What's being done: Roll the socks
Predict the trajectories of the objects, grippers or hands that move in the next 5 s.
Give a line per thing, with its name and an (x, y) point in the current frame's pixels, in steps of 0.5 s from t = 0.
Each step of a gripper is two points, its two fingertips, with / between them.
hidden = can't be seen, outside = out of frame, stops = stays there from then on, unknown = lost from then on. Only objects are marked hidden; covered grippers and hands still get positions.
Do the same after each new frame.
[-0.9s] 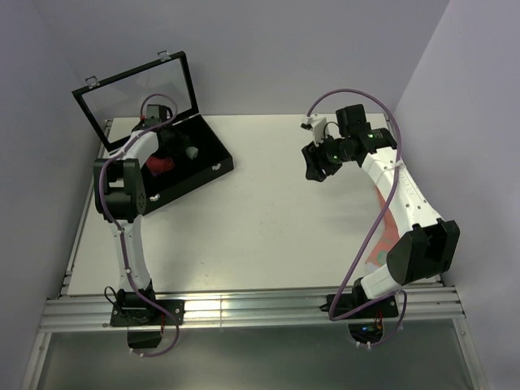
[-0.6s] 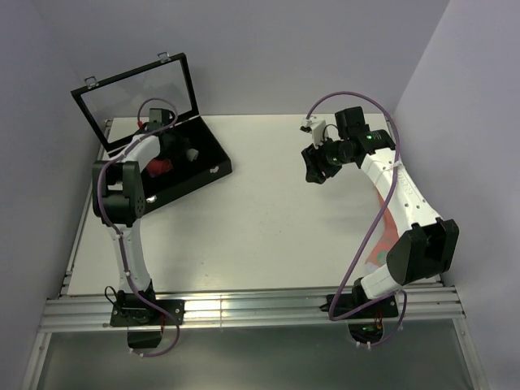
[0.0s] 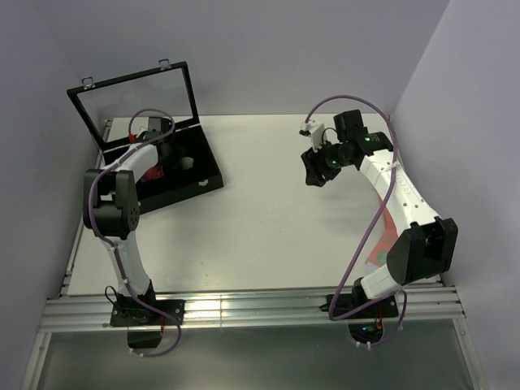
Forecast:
robot's left gripper: (181, 162)/(183, 157) (178, 159)/(179, 154) (176, 168)/(177, 163) (174, 169)/(174, 164) (173, 169)/(173, 164) (175, 169)/(174, 162) (175, 171)/(174, 157) (176, 170)/(175, 153) (177, 170)/(176, 152) (176, 168)/(178, 149) (237, 153)/(255, 141)
robot's right gripper: (307, 182)/(316, 173) (307, 184)/(316, 175) (307, 187)/(315, 178) (308, 193)/(315, 185) (308, 197)/(315, 189) (308, 200)/(315, 191) (308, 200)/(315, 192) (308, 202)/(314, 193) (308, 202)/(314, 194) (307, 202)/(315, 192) (307, 183)/(325, 168)

